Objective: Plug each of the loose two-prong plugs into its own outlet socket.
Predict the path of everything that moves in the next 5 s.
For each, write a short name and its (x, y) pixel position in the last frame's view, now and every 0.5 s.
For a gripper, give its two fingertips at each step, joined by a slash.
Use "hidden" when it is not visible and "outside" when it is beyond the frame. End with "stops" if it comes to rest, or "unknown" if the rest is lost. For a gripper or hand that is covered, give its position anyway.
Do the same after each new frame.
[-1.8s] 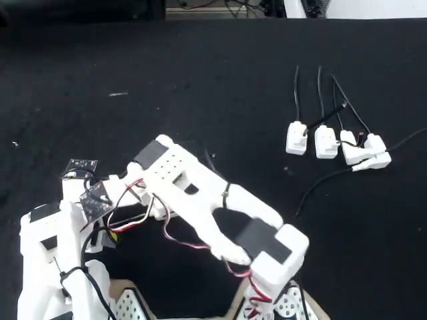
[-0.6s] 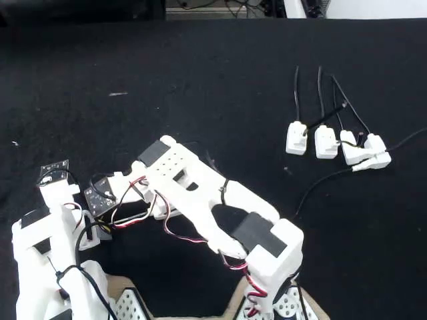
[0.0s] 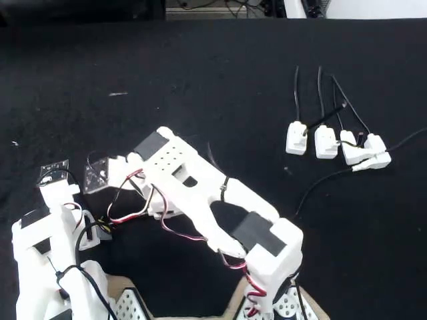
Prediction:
white outlet socket with black cord: (159, 205) (158, 205) (157, 200) (189, 169) (249, 150) (278, 137) (267, 136) stops
right gripper: (157, 214)/(154, 196) (157, 214)/(154, 196) (156, 209)/(153, 191) (185, 179)/(189, 160) (242, 155)/(254, 143) (269, 139)/(286, 132) (257, 136)/(276, 132) (255, 136)/(276, 134) (257, 129)/(281, 127) (258, 109)/(283, 106) (265, 113)/(288, 110)

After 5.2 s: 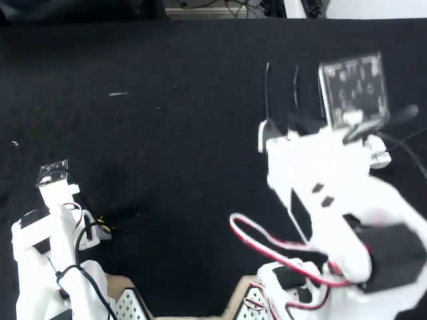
left gripper: (81, 231)/(91, 229) (81, 231)/(91, 229) (76, 225)/(83, 223) (95, 220)/(101, 219) (111, 217)/(116, 217) stops
right gripper: (269, 122)/(291, 118) (264, 167)/(273, 164) (256, 179)/(263, 177) (253, 192)/(259, 190) (254, 201)/(260, 200) (261, 207)/(266, 206) (263, 208)/(268, 207) (266, 208)/(271, 208) (273, 209)/(278, 209) (278, 209)/(284, 209) (278, 209)/(284, 209)

